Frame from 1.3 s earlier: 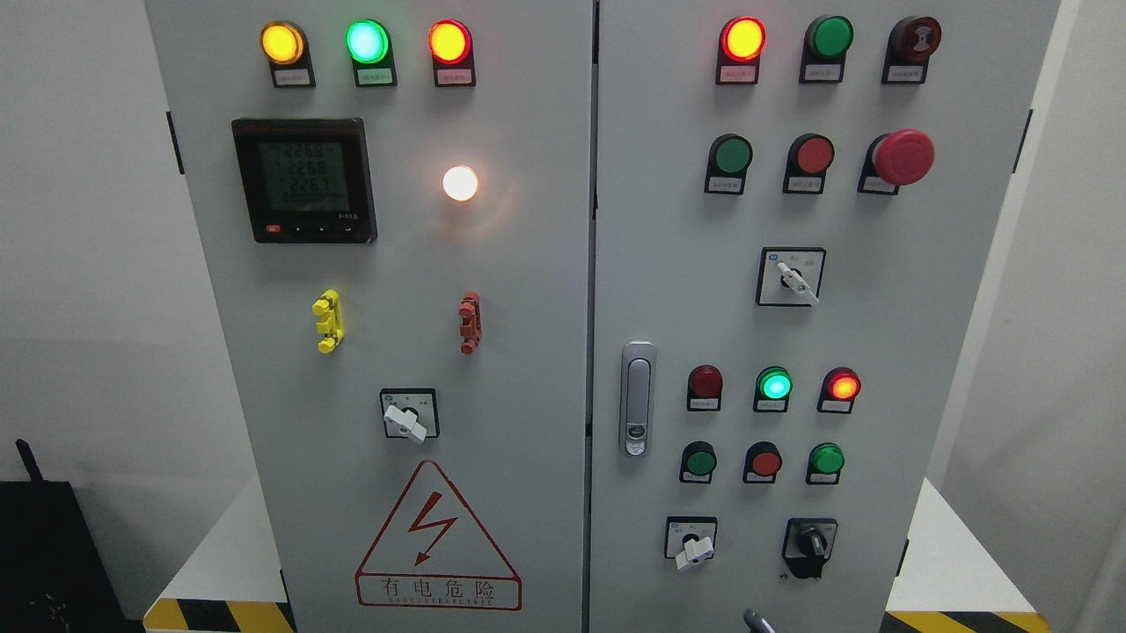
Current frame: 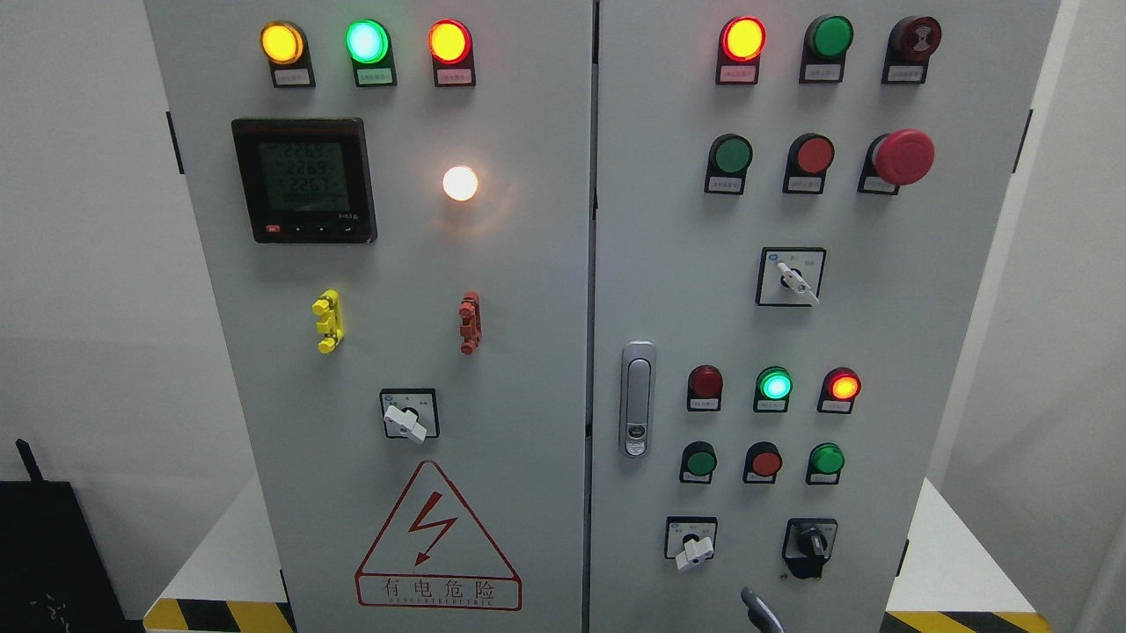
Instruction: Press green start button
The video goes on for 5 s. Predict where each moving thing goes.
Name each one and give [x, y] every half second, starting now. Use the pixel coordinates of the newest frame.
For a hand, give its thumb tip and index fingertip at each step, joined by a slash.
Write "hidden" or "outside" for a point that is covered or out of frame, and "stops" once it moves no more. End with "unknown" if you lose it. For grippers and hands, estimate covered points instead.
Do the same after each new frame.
robot hand: [713, 631]/[744, 593] [704, 631]/[737, 565] [698, 630]/[739, 541] [692, 626]/[741, 517] [689, 612]/[741, 494] [688, 587]/[734, 475] [679, 577]/[721, 469] [670, 574]/[711, 469] [664, 567]/[704, 466] stops

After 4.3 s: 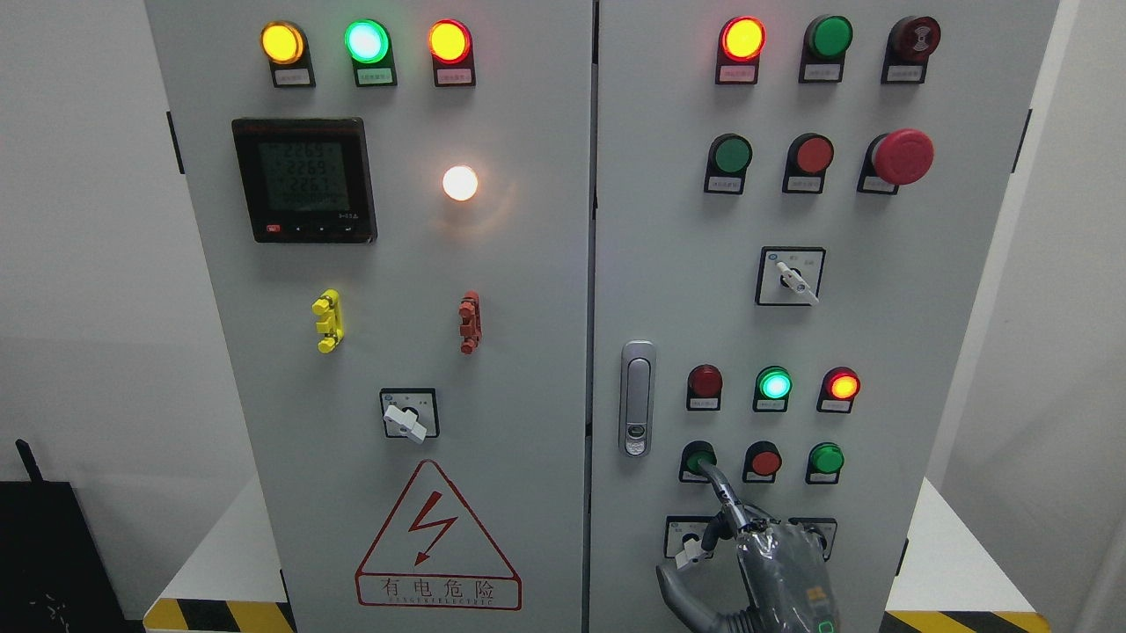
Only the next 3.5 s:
robot hand: [663, 563]/[702, 464] [663, 563]/[701, 463] [667, 567]/[704, 466] [684, 589]/[722, 487] [702, 611]/[740, 507] [718, 630]/[754, 528] [730, 631]/[747, 544] [735, 631]/[742, 538]

